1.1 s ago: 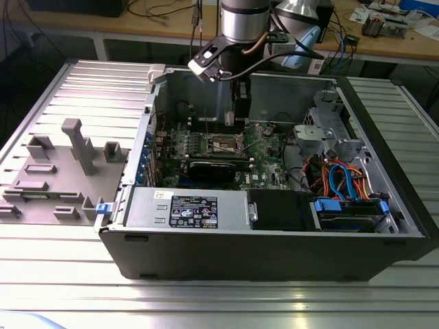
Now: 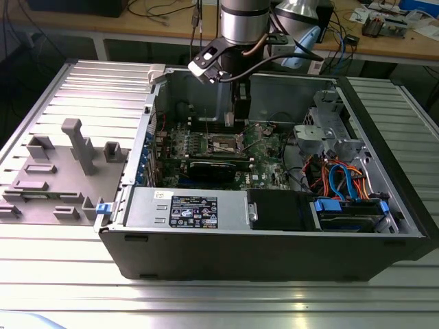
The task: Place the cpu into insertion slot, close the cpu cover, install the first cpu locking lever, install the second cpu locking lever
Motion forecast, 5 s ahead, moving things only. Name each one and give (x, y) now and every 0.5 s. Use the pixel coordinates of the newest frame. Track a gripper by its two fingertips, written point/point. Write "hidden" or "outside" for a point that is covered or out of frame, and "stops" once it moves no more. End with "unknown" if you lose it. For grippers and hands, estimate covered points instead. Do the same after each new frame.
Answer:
silver cpu chip: (236, 119) (235, 122) (233, 124) (232, 126) (230, 129) (229, 132) (228, 135) (227, 138) (226, 140) stops
gripper: (228, 127)/(227, 114) (228, 128)/(227, 115) (227, 129)/(226, 116) (225, 132)/(224, 119) (222, 136)/(221, 124) (222, 139)/(220, 126) (220, 142)/(219, 129) (219, 143)/(217, 131) (218, 147)/(217, 135) stops

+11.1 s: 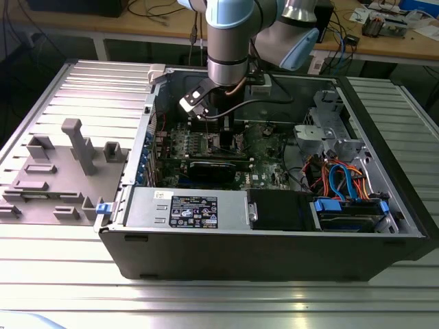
gripper: (216, 150)/(215, 138) (216, 151)/(215, 139) (216, 151)/(215, 139) (216, 151)/(215, 138) (216, 152)/(215, 137) (216, 149)/(215, 135) (216, 146)/(215, 133) (216, 143)/(215, 138) stops

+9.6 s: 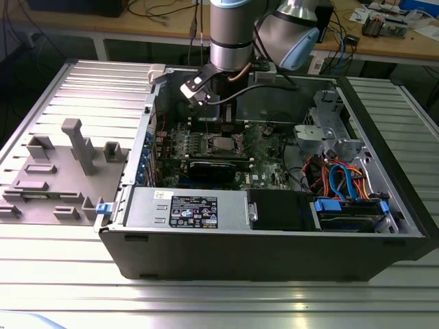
gripper: (217, 136)/(217, 135) (217, 131)/(217, 131) (217, 127)/(217, 127) (216, 127)/(216, 126) (217, 127)/(217, 126) (217, 126)/(217, 126) stops

